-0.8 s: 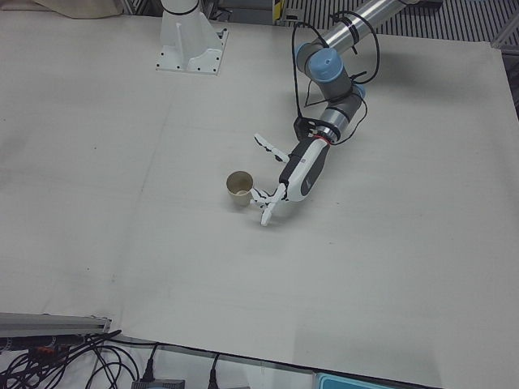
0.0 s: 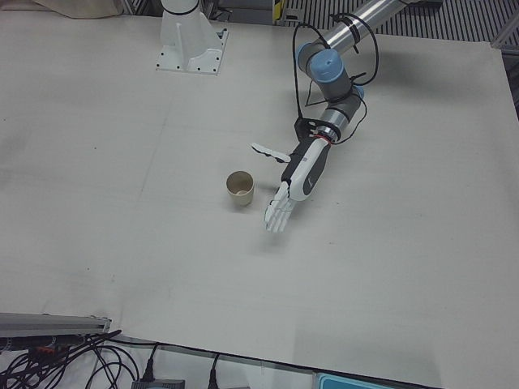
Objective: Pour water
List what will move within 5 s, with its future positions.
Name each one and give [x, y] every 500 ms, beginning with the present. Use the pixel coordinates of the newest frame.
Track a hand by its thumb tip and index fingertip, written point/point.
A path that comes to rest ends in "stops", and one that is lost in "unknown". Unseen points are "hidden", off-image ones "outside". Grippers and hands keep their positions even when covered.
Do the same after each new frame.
beige cup: [240, 188] [240, 188] [240, 188] [240, 188] [238, 187] [238, 187] [237, 186] [238, 181] [238, 176] [238, 171] [244, 167]
white five-fingered robot hand: [252, 145]/[267, 221] [247, 148]/[257, 218] [243, 151]/[247, 216] [237, 154]/[236, 213] [230, 157]/[229, 216] [231, 164]/[228, 218] [231, 171]/[228, 220] [228, 172]/[222, 218] [225, 166]/[225, 216] [223, 161]/[227, 214] [227, 158]/[235, 213]

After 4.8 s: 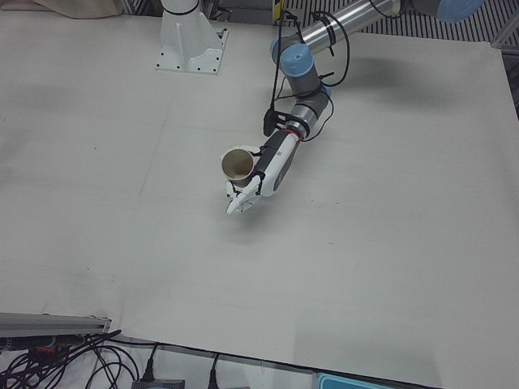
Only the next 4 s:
beige cup: [238, 168] [253, 167] [268, 166] [282, 165] [283, 165] stops
white five-fingered robot hand: [221, 158]/[229, 213] [235, 158]/[244, 212] [250, 158]/[260, 211] [262, 158]/[274, 211] [264, 158]/[276, 211] [265, 158]/[277, 211] [266, 158]/[278, 211] [267, 157]/[279, 211] [265, 155]/[276, 208]

